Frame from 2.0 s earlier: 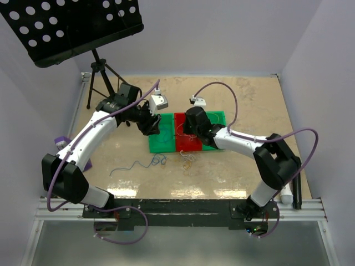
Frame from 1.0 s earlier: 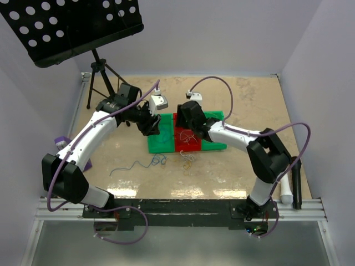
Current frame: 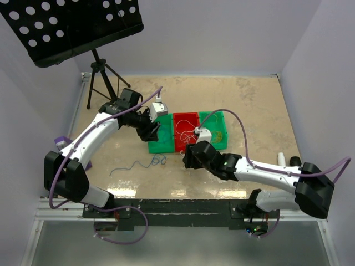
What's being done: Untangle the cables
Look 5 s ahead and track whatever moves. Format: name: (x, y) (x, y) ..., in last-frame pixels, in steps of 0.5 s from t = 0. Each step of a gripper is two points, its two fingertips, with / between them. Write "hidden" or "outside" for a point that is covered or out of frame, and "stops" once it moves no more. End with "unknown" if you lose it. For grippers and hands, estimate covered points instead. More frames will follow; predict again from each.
white cable: (187, 156) (186, 156) (182, 147) (179, 137) (177, 134) (174, 133) (179, 121) (194, 95) (213, 67) (209, 64) (185, 94)
yellow cable: (187, 166) (186, 165) (181, 156) (176, 146) (173, 144) (171, 142) (171, 138) (169, 135) (170, 146) (159, 163) (160, 165)
robot's left gripper: (155, 131)/(158, 139) (155, 132)/(158, 140) (155, 132)/(158, 140) (160, 133)/(163, 148) (167, 138)/(168, 153) (173, 136)/(173, 142) (170, 146)/(170, 146) (160, 149)/(160, 149) (154, 155)/(154, 155) (154, 153)/(154, 153) (156, 150)/(156, 150)
robot's right gripper: (184, 160)/(194, 158) (186, 156)/(192, 155) (187, 147)/(187, 147) (186, 124)/(186, 124) (183, 125)/(183, 125) (180, 124)/(180, 124) (186, 109)/(186, 109) (217, 64)/(217, 64) (248, 20)/(248, 20) (214, 41)/(214, 41) (192, 77)/(192, 77)

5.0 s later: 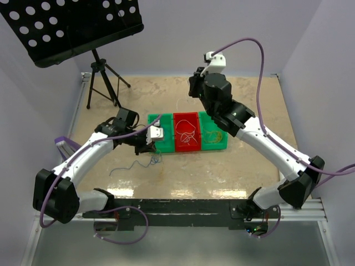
white cable: (185, 94) (187, 119) (187, 127) (185, 135) stops
yellow cable: (160, 165) (161, 163) (162, 161) (162, 159) (163, 155) (163, 148) (165, 148) (169, 145) (171, 146) (173, 141) (175, 128)
blue cable: (144, 163) (144, 162) (144, 162) (144, 162) (144, 162) (143, 162) (143, 162) (145, 162) (153, 159) (159, 155) (167, 149)
robot's left gripper: (156, 151)/(156, 151) (156, 149)/(156, 149) (157, 147)/(157, 147) (157, 146)/(157, 146) (159, 142)/(159, 142) (160, 139)/(160, 139) (162, 137)/(162, 137) (162, 134)/(163, 139) (161, 138)/(163, 148) (167, 135)/(169, 153) (163, 138)/(166, 154)
robot's right gripper: (192, 78)/(192, 78) (190, 96)/(190, 96) (187, 114)/(187, 114) (185, 125)/(185, 125) (176, 112)/(189, 111) (174, 131)/(184, 125) (163, 146)/(168, 141) (172, 131)/(172, 131) (176, 126)/(176, 126) (177, 124)/(177, 124) (183, 102)/(183, 102)

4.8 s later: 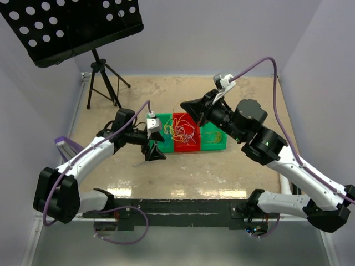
yellow cable: (175, 129) (175, 127) (173, 126) (168, 125) (171, 114) (194, 83) (215, 61) (214, 74) (207, 98) (208, 105) (210, 114)
blue cable: (164, 146) (172, 155) (170, 150) (166, 152) (170, 144) (168, 146) (165, 146) (160, 133) (161, 107) stops
robot's left gripper: (164, 140)/(166, 157) (165, 137)/(168, 152) (172, 133)/(171, 147) (173, 140)/(170, 147) (171, 141)/(171, 141) (164, 135)/(164, 135) (157, 140)/(157, 140) (159, 119)/(159, 119) (159, 101)/(159, 101) stops
robot's right gripper: (182, 103)/(182, 103) (181, 100)/(181, 100) (178, 97)/(178, 97) (173, 96)/(173, 96) (178, 87)/(178, 87) (194, 65)/(194, 65) (248, 32)/(248, 32) (229, 53)/(229, 53) (223, 79)/(223, 79) (223, 89)/(223, 89) (224, 96)/(224, 96)

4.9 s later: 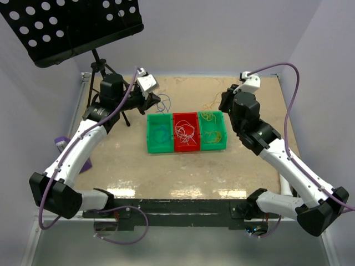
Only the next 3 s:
yellow cable: (210, 111) (209, 122) (210, 132) (211, 137) stops
blue cable: (163, 104) (162, 115) (161, 126) (162, 135) stops
robot's left gripper: (160, 99)/(160, 99) (159, 106)/(159, 106) (156, 120)/(156, 120) (158, 128)/(158, 128) (155, 128)/(156, 130) (155, 114)/(165, 129) (150, 110)/(161, 125)
robot's right gripper: (224, 93)/(224, 93) (223, 105)/(223, 105) (220, 118)/(220, 118) (219, 125)/(219, 125) (213, 108)/(222, 110) (206, 103)/(225, 107) (203, 101)/(222, 103)

